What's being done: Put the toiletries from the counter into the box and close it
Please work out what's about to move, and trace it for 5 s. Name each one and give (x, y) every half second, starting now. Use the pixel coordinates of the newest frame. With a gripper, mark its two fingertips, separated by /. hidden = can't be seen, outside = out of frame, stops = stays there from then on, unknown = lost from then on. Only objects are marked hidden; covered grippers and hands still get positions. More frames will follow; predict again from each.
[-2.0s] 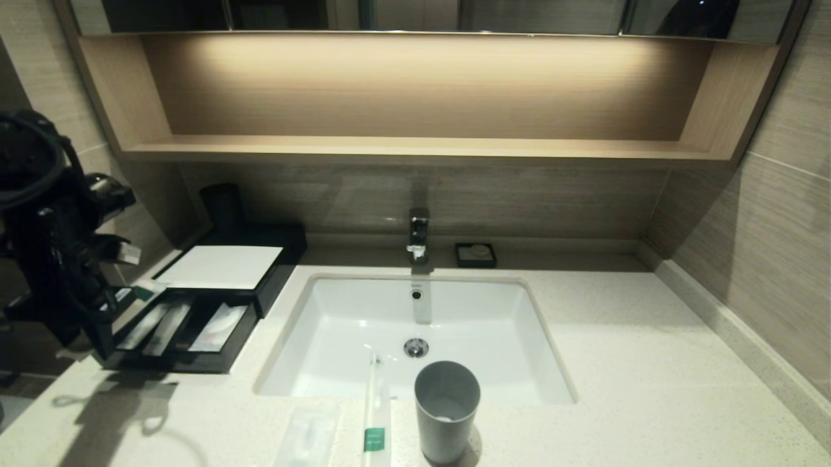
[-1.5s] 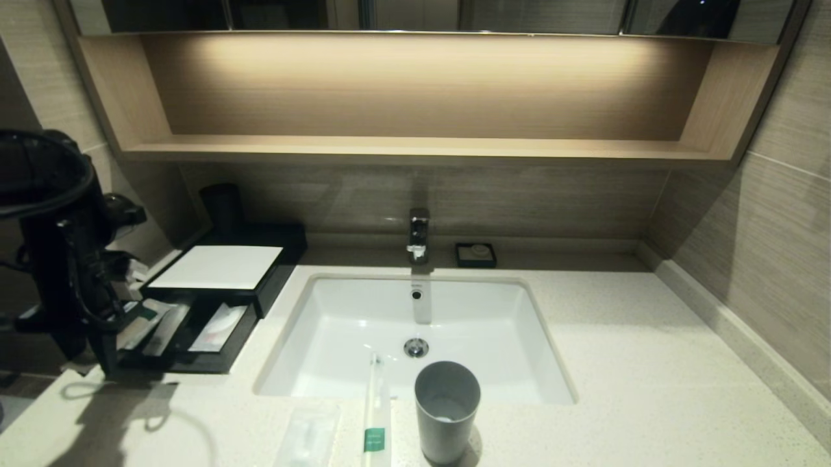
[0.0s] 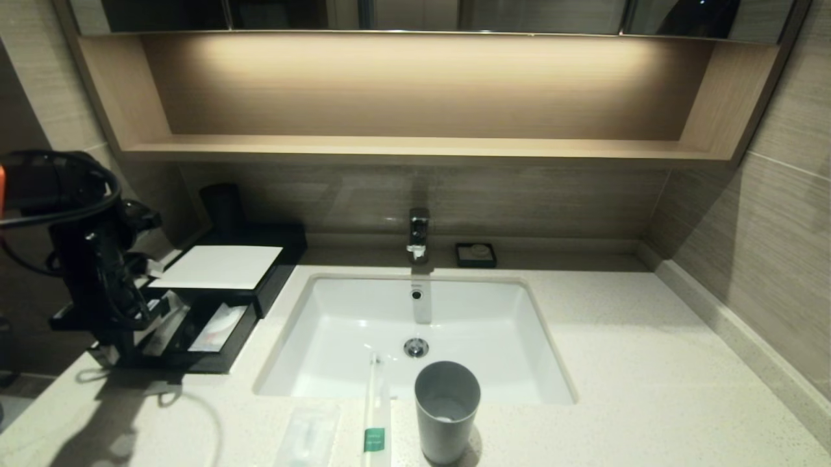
beige packet with green label: (140, 330) (141, 330) (144, 331) (150, 333) (155, 335) stops
robot's left gripper: (123, 361)/(126, 361) (124, 363)/(126, 363) (128, 365)/(131, 365) (129, 359)/(144, 359) (115, 342)/(168, 339) (110, 312)/(179, 306) (99, 322)/(177, 307) (120, 356)/(136, 351) (118, 361)/(120, 360) (107, 369)/(109, 369) (115, 382)/(118, 381)

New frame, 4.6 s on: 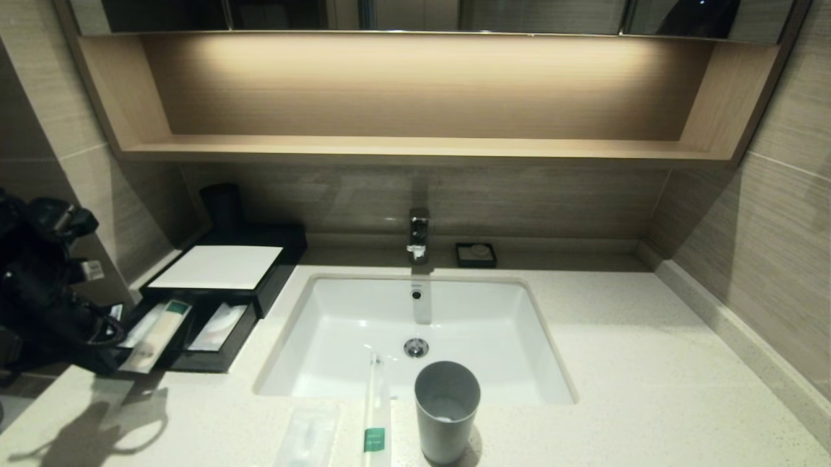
beige packet with green label: (157, 336) (158, 336) (159, 336) (163, 334) (171, 330) (177, 326) (182, 324) (186, 324) (188, 325) hidden hidden
robot's left gripper: (108, 372)/(110, 372) (117, 382)/(119, 382) (127, 376)/(129, 376) (132, 372)/(134, 372) (139, 364)/(141, 363) (147, 357)/(149, 356) (151, 352)/(153, 352) (154, 348)/(156, 347) (160, 337)/(162, 336) (153, 314)/(155, 313) (188, 335)/(190, 335)

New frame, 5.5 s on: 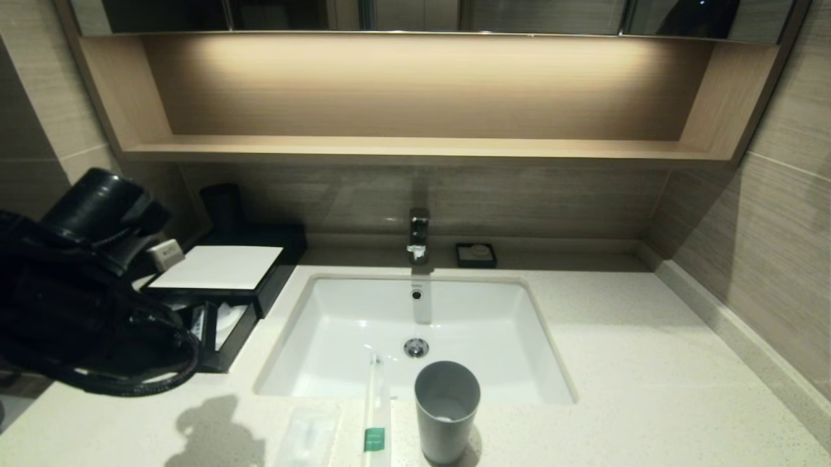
robot's left gripper: (212, 363)/(214, 363) (252, 411)/(254, 411) (267, 429)/(269, 428) (296, 433)/(298, 433) (315, 441)/(317, 441) (341, 412)/(343, 412) (367, 400)/(369, 400) (364, 407)/(366, 407) (357, 398)/(359, 398) (326, 403)/(328, 402) (302, 412)/(305, 412)

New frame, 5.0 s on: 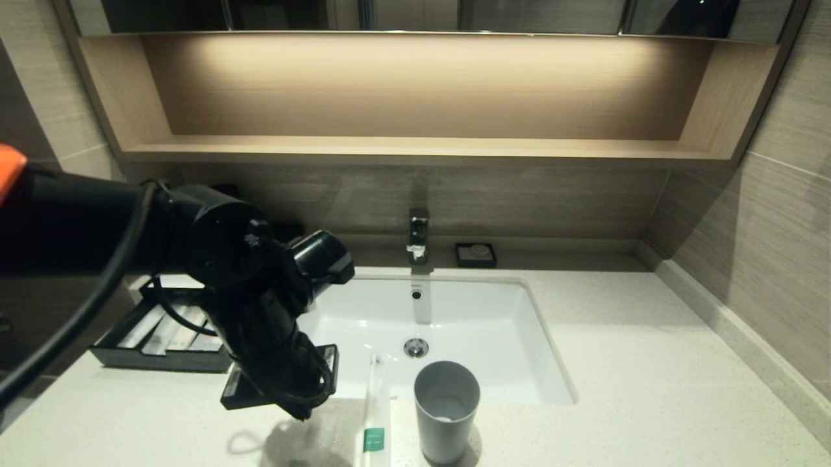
robot's left gripper: (302, 412)/(305, 412) (309, 408)/(311, 407) (311, 402)/(313, 402) (317, 412)/(319, 412) (322, 423)/(324, 422) (317, 426)/(319, 425) (314, 431)/(316, 430) (288, 437)/(324, 427) (262, 449)/(327, 438) (253, 447)/(327, 443) (254, 446)/(329, 447)

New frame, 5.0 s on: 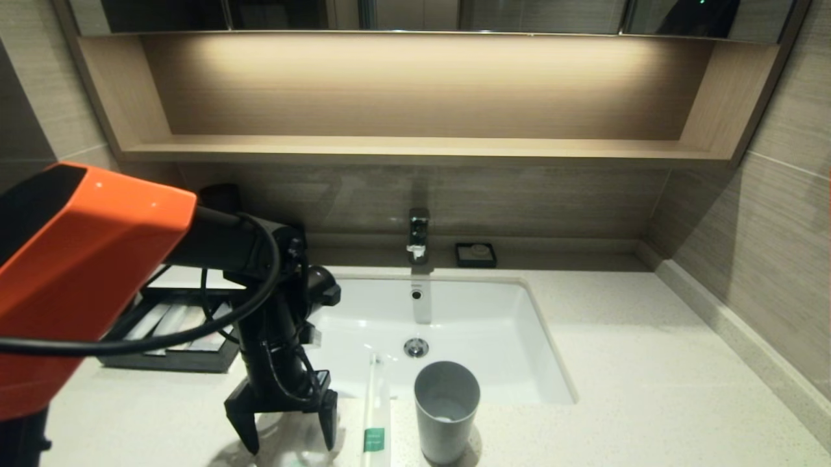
translucent white sachet: (308, 438) (308, 438) (308, 438) (308, 438) (305, 438) (294, 439) (275, 426) (242, 382) (206, 333) (188, 320) (180, 320)
robot's left gripper: (254, 446)/(329, 447) (257, 445)/(333, 448) (256, 445)/(330, 452) (259, 444)/(334, 452) (266, 444)/(327, 451) (294, 447)/(296, 447) (279, 434)/(282, 435) (237, 375)/(239, 375) (194, 329)/(196, 328) (188, 306)/(190, 306) (183, 299)/(185, 298)

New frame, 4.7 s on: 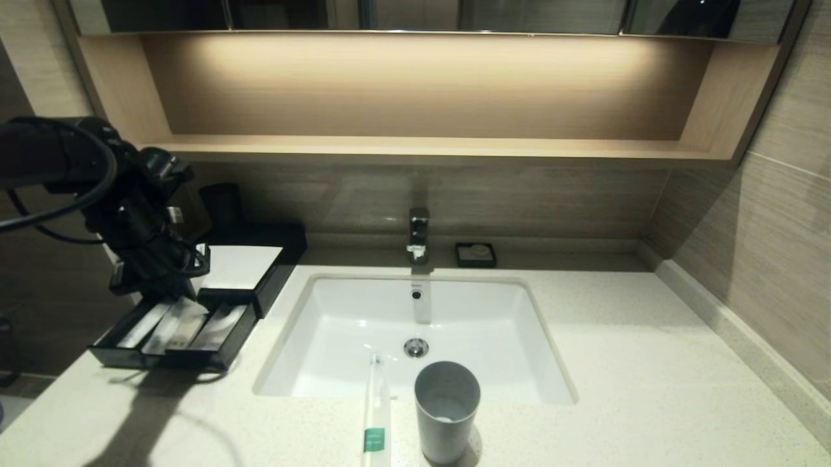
robot's left gripper: (187, 302)/(189, 301) (177, 301)/(180, 300) (168, 308)/(170, 307) (169, 318)/(171, 318) (172, 327)/(174, 326) (164, 330)/(182, 326) (143, 328)/(194, 315) (136, 317)/(199, 300) (168, 304)/(188, 299) (183, 303)/(184, 303) (181, 309)/(183, 308)

